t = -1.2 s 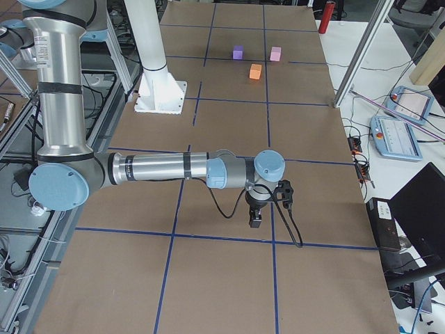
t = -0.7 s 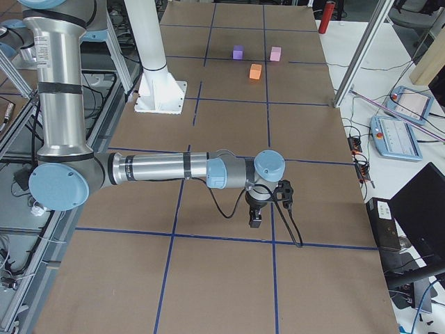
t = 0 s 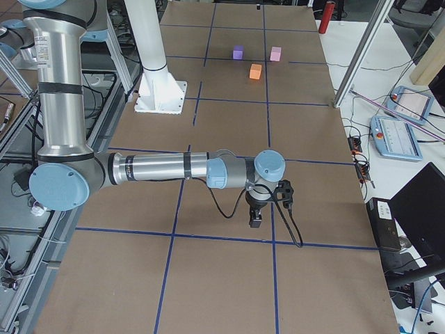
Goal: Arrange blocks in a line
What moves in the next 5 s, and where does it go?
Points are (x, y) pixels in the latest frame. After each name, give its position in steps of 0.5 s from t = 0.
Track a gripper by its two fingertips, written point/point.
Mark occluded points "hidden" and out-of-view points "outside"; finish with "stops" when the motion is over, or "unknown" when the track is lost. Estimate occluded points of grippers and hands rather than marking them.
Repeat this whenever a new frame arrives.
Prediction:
orange block: (255, 72) (255, 72) (255, 72) (255, 72) (255, 72) (255, 72) (258, 63) (258, 57) (256, 52) stops
right gripper: (258, 9)/(258, 6) (266, 35)/(266, 30) (261, 55)/(261, 49) (258, 63)/(258, 57) (255, 69)/(256, 63) (252, 75)/(253, 70) (254, 67)/(255, 61) (254, 60)/(255, 55) (253, 55)/(254, 50) (257, 43)/(257, 38) (260, 30)/(261, 25)

